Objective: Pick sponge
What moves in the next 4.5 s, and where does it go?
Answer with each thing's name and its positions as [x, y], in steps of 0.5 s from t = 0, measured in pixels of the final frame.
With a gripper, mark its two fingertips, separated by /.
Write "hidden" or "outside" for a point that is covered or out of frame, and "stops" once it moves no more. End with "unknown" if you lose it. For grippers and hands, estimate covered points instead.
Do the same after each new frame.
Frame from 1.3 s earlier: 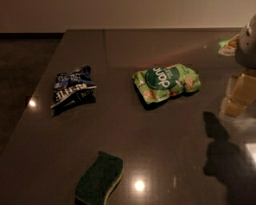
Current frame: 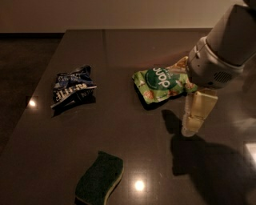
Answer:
green and yellow sponge: [100, 179] [100, 179] [100, 179] [100, 179] [99, 179] [99, 179] [100, 177] [105, 162] [114, 136] [120, 115]
robot gripper: [167, 69]/[187, 135] [143, 88]/[169, 154] [122, 105]/[155, 173] [109, 118]/[145, 189] [104, 132]/[134, 191] [103, 146]/[124, 187] [106, 149]/[120, 179] [113, 134]/[126, 161] [123, 110]/[135, 136] [130, 90]/[143, 116]

